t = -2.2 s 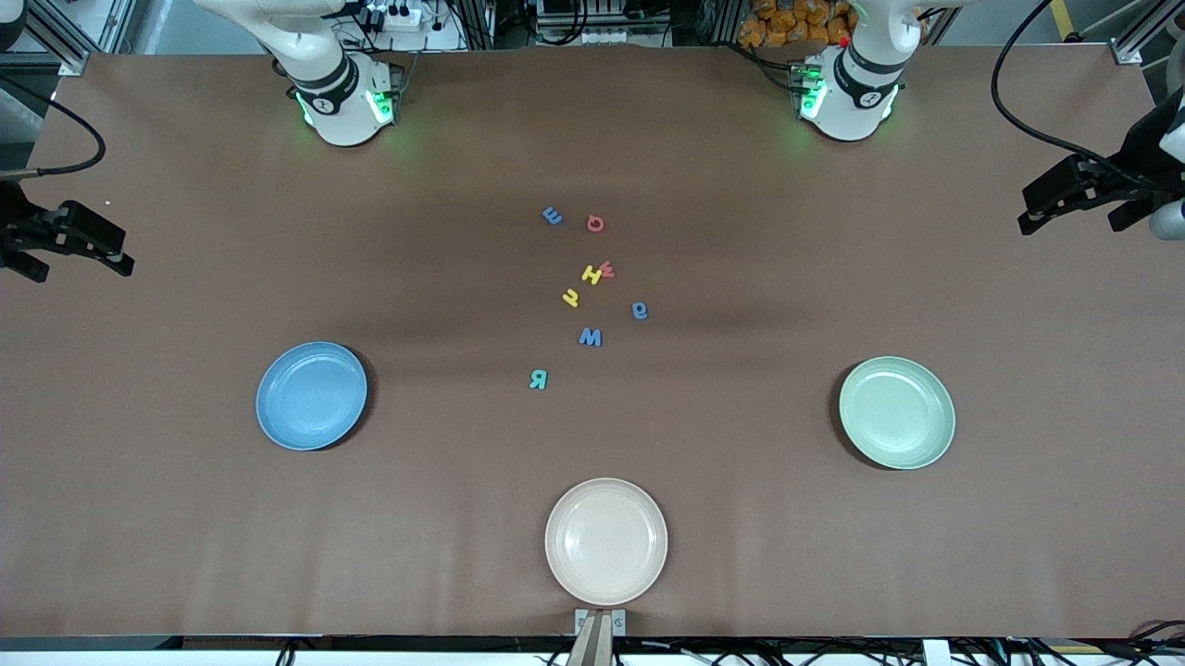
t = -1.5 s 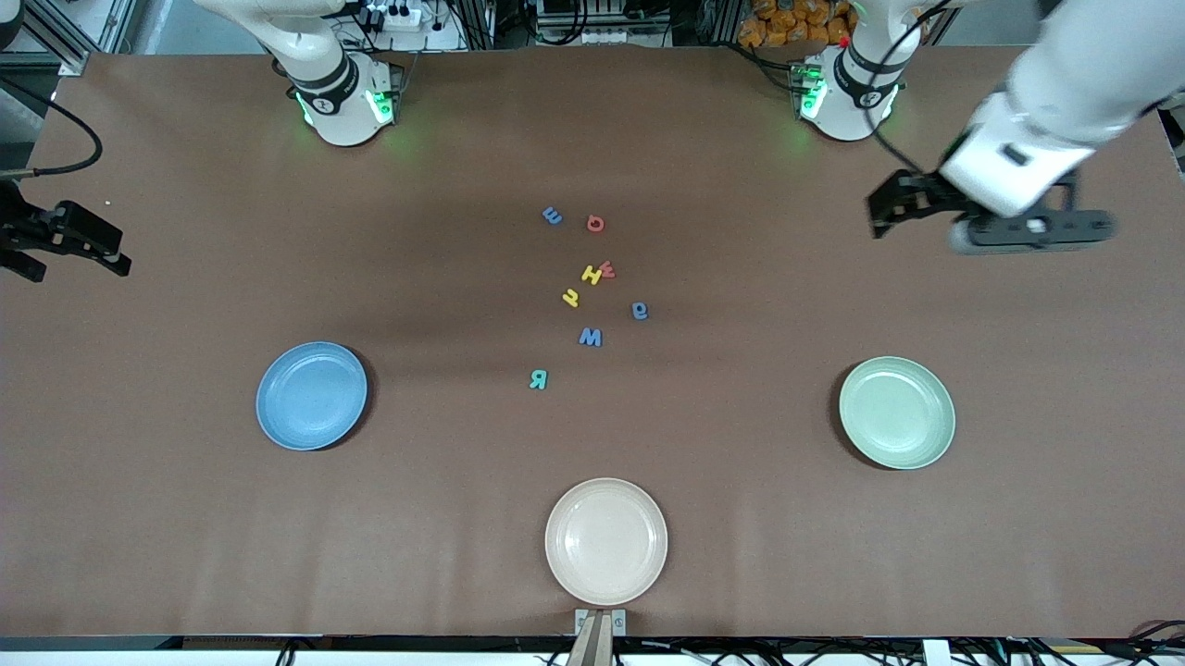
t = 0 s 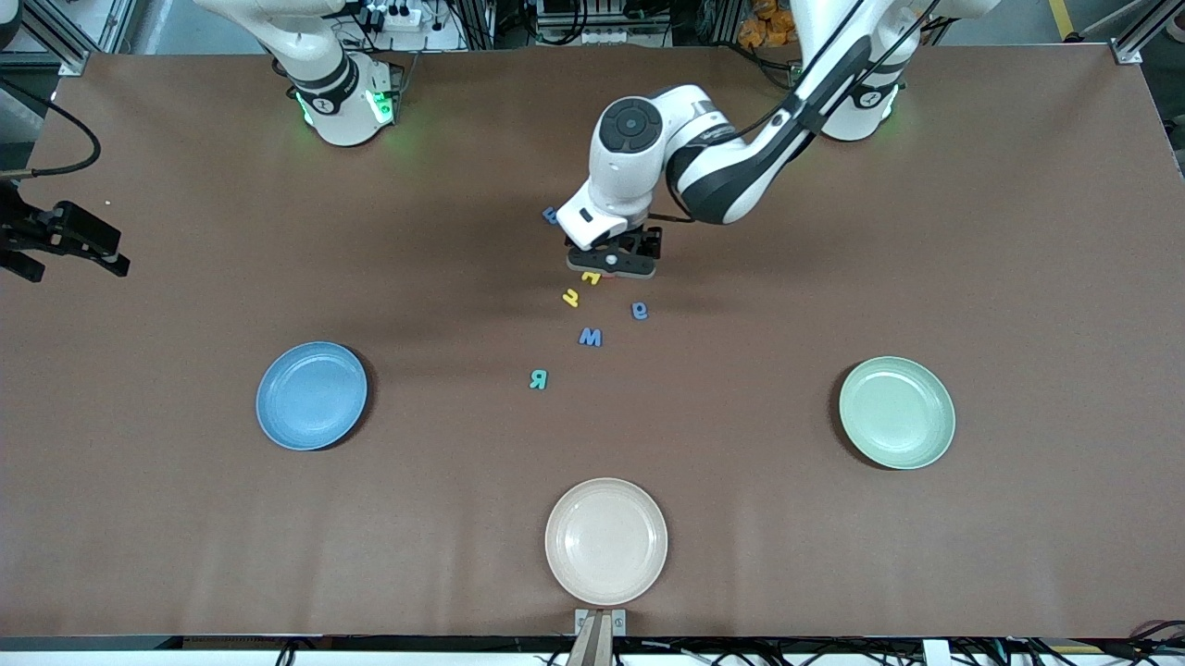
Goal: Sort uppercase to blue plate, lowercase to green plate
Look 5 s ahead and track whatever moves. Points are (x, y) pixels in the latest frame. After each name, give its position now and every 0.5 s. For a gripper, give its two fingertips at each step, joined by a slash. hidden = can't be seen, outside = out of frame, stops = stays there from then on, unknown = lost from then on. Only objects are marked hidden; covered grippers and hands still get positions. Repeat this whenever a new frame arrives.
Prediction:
robot's left gripper: (585, 254)/(636, 260) (569, 249)/(613, 260) (587, 244)/(622, 268) (603, 245)/(619, 279) (603, 247)/(612, 278) (598, 244)/(605, 273) (598, 249)/(604, 278) (603, 254)/(609, 283) (603, 259)/(607, 280) (626, 281)/(632, 298) (749, 315)/(762, 332)

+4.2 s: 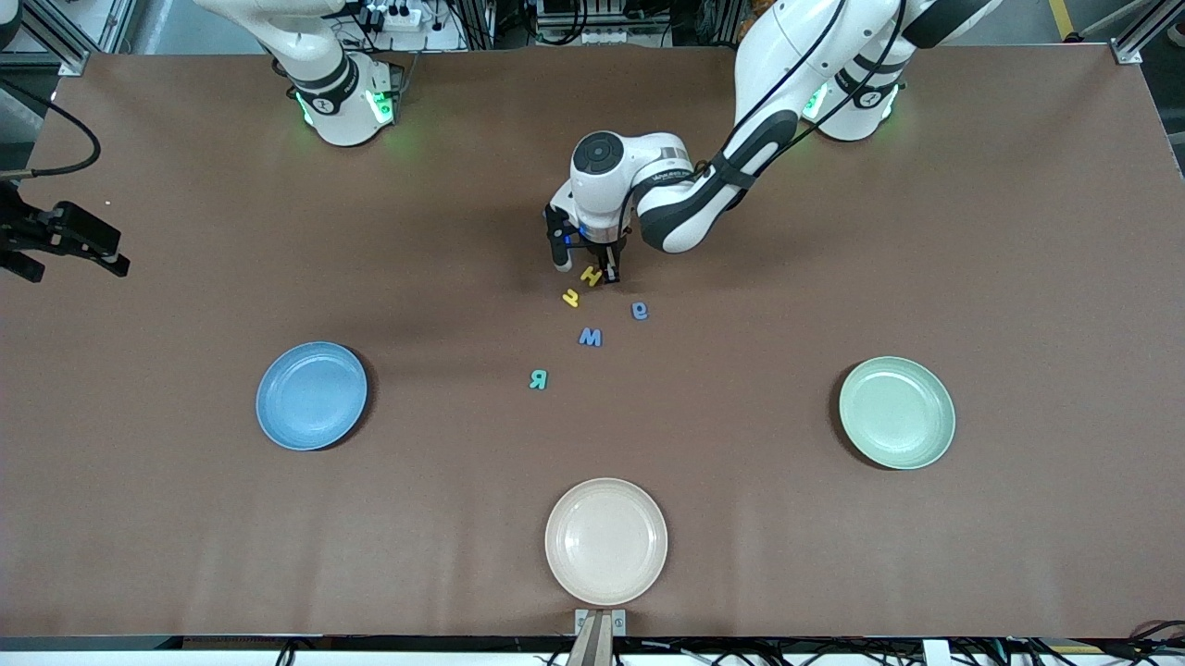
robot's left gripper: (604, 264)/(607, 280) (664, 286)/(671, 304) (823, 340)/(840, 356) (932, 379)/(953, 390) (915, 396)/(942, 408) (917, 412)/(971, 433) (929, 398)/(991, 417) (934, 364)/(1001, 385) (930, 339)/(1000, 360) (838, 317)/(905, 338) (783, 294)/(846, 318)
robot's right gripper: (48, 276)/(127, 271) (49, 276)/(127, 271) (95, 298)/(169, 290) (211, 348)/(278, 332) (359, 373)/(416, 357) (459, 360)/(511, 341) (529, 316)/(580, 310) (548, 283)/(593, 298) (566, 271)/(602, 295) (570, 274)/(604, 298) (581, 266)/(614, 292)

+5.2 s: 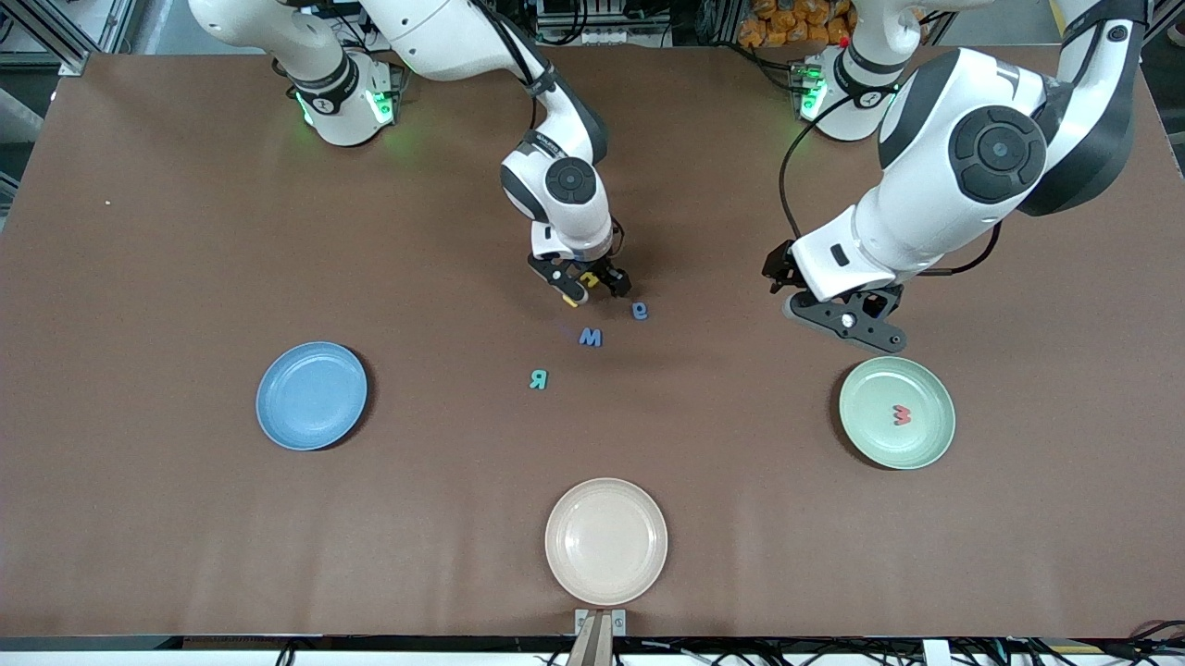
yellow letter H: (591, 276) (591, 276) (591, 276) (590, 276) (587, 278) (582, 284) (550, 319) hidden hidden hidden hidden
robot's left gripper: (775, 289)/(838, 313) (778, 291)/(841, 315) (784, 294)/(847, 317) (783, 293)/(847, 317) (794, 288)/(861, 311) (802, 289)/(870, 312) (785, 287)/(851, 310) (742, 277)/(803, 303) (647, 290)/(697, 322) (571, 276)/(606, 314) (551, 265)/(574, 304)
robot's right gripper: (580, 266)/(614, 292) (579, 263)/(609, 293) (580, 263)/(610, 292) (578, 263)/(609, 292) (581, 269)/(604, 291) (586, 275)/(598, 285) (554, 308)/(567, 318) (480, 350)/(495, 358) (381, 379)/(398, 384) (305, 395)/(324, 397) (269, 406)/(297, 407)

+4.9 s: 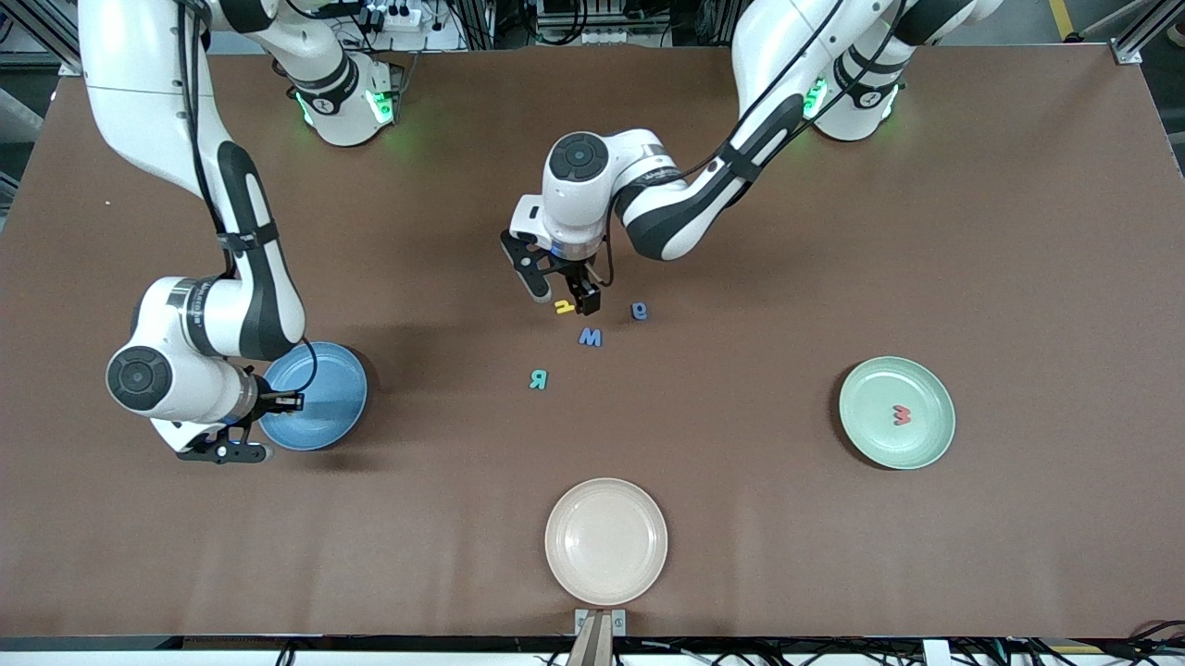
robot's left gripper: (554, 269)/(579, 308) (548, 269)/(568, 308) (551, 285)/(566, 317) (554, 288)/(568, 317) (555, 288)/(568, 314) (557, 294)/(565, 311) (565, 309)/(570, 319) (684, 323)/(694, 334) (886, 371)/(900, 380) (890, 391)/(904, 397) (882, 397)/(932, 415)
robot's right gripper: (274, 405)/(294, 406) (260, 405)/(311, 406) (260, 405)/(312, 406) (261, 405)/(312, 406) (260, 405)/(312, 406) (260, 405)/(312, 406) (261, 405)/(313, 406) (279, 405)/(331, 404) (340, 403)/(392, 398) (441, 372)/(491, 358) (521, 327)/(568, 307)

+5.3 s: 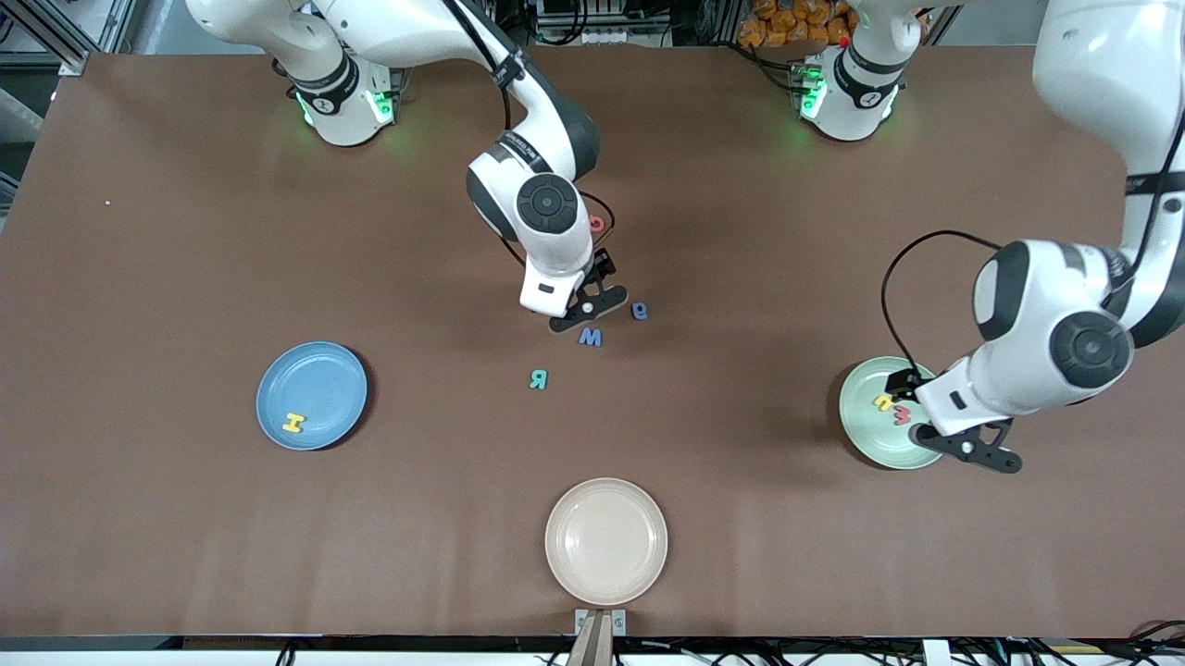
robot's left gripper: (897, 398)/(956, 417) (933, 358)/(1002, 370) (990, 307)/(1069, 311) (1009, 294)/(1090, 297) (1003, 294)/(1084, 297) (994, 295)/(1074, 299) (994, 295)/(1073, 300) (992, 295)/(1072, 300) (992, 295)/(1071, 300) (946, 299)/(1023, 308) (781, 326)/(846, 333)
robot's right gripper: (549, 305)/(595, 283) (554, 288)/(597, 268) (569, 242)/(611, 230) (580, 224)/(622, 215) (579, 225)/(621, 217) (577, 224)/(620, 218) (574, 225)/(617, 221) (584, 226)/(610, 224) (590, 228)/(606, 227) (564, 274)/(582, 273) (500, 333)/(518, 329)

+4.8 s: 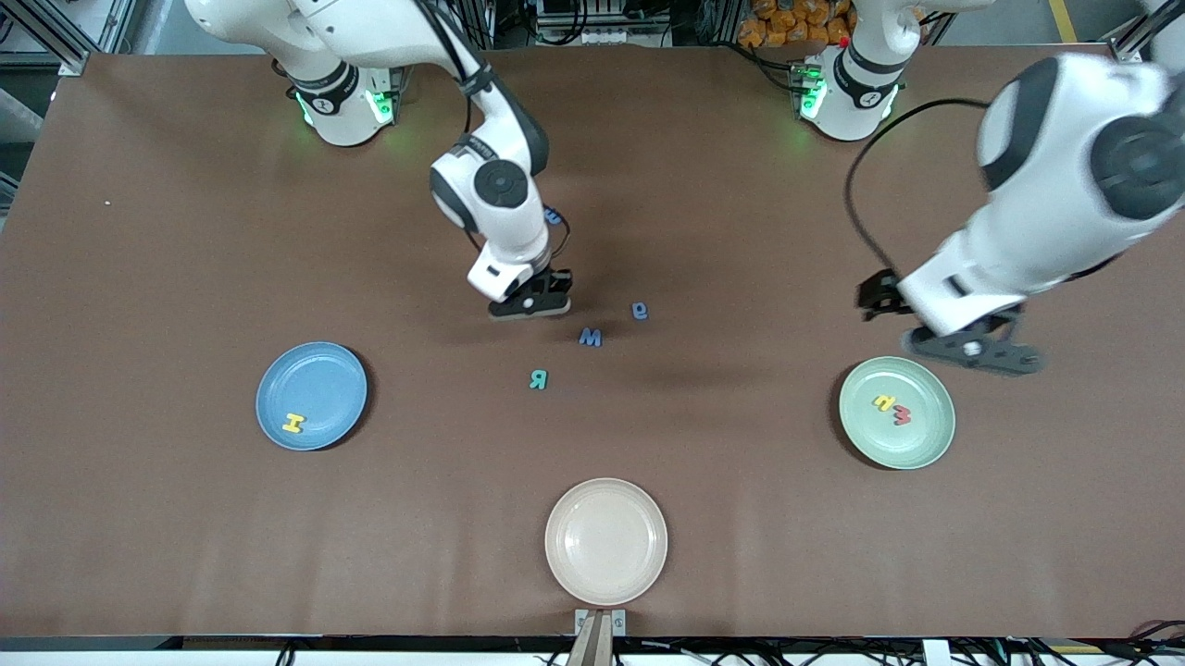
robot's left gripper: (868, 316)/(939, 328) (715, 343)/(775, 347) (632, 344)/(682, 340) (613, 325)/(660, 320) (614, 320)/(660, 313) (606, 310)/(651, 304) (613, 303)/(654, 298) (616, 304)/(653, 300) (617, 305)/(652, 300) (619, 305)/(652, 301) (626, 313)/(659, 311)
robot's right gripper: (529, 308)/(547, 306) (461, 359)/(480, 356) (385, 399)/(405, 396) (315, 415)/(336, 411) (301, 405)/(336, 400) (302, 393)/(356, 388) (307, 381)/(365, 376) (318, 378)/(377, 373) (321, 377)/(379, 372) (320, 378)/(378, 374) (317, 386)/(375, 382)

